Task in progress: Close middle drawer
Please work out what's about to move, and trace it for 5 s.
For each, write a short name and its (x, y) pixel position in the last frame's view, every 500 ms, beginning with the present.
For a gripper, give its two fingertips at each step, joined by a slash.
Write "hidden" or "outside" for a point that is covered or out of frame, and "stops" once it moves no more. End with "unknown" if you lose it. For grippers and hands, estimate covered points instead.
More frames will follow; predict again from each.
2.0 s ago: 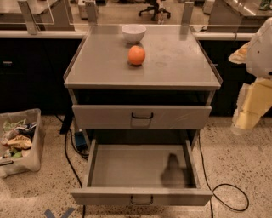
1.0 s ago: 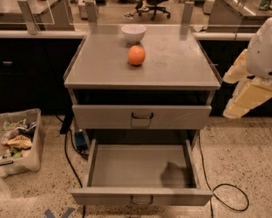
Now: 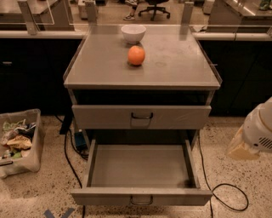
robot gripper: (228, 150)/(229, 155) (223, 157)/(224, 161) (218, 163)/(220, 168) (208, 175)/(210, 180) (190, 198)/(192, 203) (188, 202)/(190, 206) (186, 216)/(188, 216) (181, 216)/(183, 216) (179, 216)/(181, 216) (174, 212)/(177, 214) (170, 198)/(172, 202)

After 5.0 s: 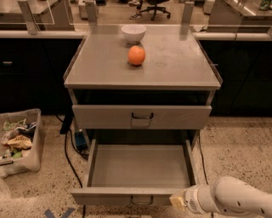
grey drawer with black handle: (141, 174) (141, 174) (141, 174) (141, 173) (141, 169) (141, 167) (141, 167) (141, 162) (141, 156) (141, 153) (141, 145)
robot gripper: (170, 198)/(172, 202) (171, 200)/(173, 205) (172, 203)/(174, 208) (172, 204)/(174, 208) (170, 200)/(173, 204) (169, 196)/(171, 200) (166, 192)/(168, 197) (160, 187)/(162, 192) (156, 183)/(158, 187) (154, 176)/(156, 180) (153, 164)/(156, 168)

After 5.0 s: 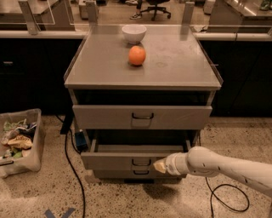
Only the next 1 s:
grey drawer with black handle: (141, 145) (141, 143) (141, 136)
robot gripper: (153, 164)/(156, 168) (154, 160)/(156, 164) (156, 149)/(158, 153)

